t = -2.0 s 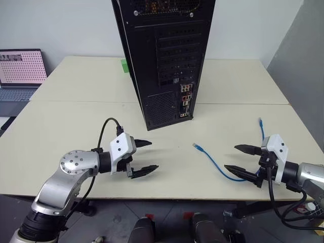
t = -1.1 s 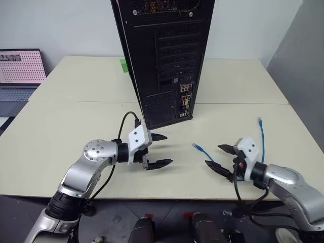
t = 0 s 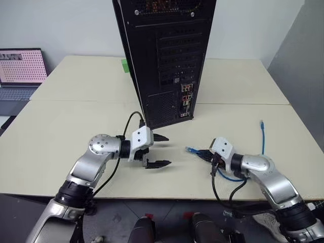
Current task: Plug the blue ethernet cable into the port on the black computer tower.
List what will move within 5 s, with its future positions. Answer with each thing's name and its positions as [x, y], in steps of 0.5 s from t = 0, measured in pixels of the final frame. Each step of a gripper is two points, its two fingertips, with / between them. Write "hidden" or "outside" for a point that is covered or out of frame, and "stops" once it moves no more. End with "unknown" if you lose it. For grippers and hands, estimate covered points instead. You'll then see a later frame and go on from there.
blue ethernet cable: [235, 160] [229, 161] [229, 161] [228, 161] [233, 162] [234, 162] [234, 162] [234, 161] [234, 145] [224, 134] [224, 133]
left gripper: [169, 140]/[172, 162] [179, 143]/[179, 166] [179, 150]/[178, 162] [178, 155]/[178, 159] [186, 153]/[185, 158] [188, 148]/[185, 154] [189, 148]/[186, 154] [188, 145]/[185, 153] [164, 125]/[181, 133] [159, 113]/[176, 122] [157, 113]/[175, 122]
right gripper: [197, 150]/[196, 153] [187, 153]/[186, 156] [186, 154]/[185, 159] [186, 152]/[185, 160] [198, 149]/[194, 164] [192, 151]/[188, 162] [191, 151]/[190, 155] [190, 150]/[189, 153] [194, 120]/[194, 123] [188, 102]/[187, 105] [186, 101]/[185, 104]

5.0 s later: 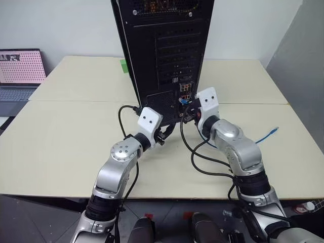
right gripper: [186, 101]/[185, 104] [188, 102]/[187, 104] [190, 102]/[188, 105] [188, 101]/[187, 103] [188, 99]/[186, 102] [189, 100]/[187, 103] [188, 100]/[187, 103] [187, 100]/[185, 102] [185, 99]/[183, 102] [182, 98]/[180, 101] [182, 97]/[179, 101]

